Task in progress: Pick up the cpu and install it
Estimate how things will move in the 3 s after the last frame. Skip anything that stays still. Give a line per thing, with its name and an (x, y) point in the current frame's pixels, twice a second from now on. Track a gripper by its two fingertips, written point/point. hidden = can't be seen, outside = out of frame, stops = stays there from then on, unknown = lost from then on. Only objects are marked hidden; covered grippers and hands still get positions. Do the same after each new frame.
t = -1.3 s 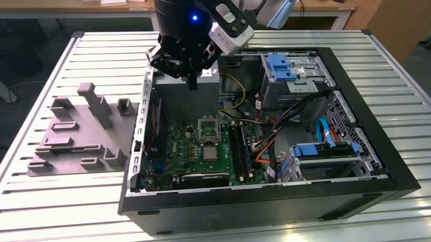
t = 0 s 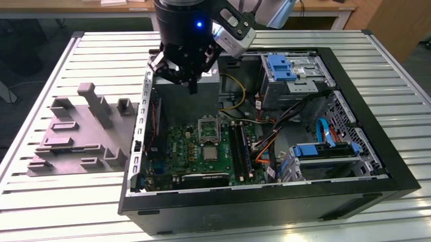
gripper: (193, 93)/(193, 93) (193, 95)/(192, 95) (196, 97)/(196, 97) (203, 97)/(203, 98) stops

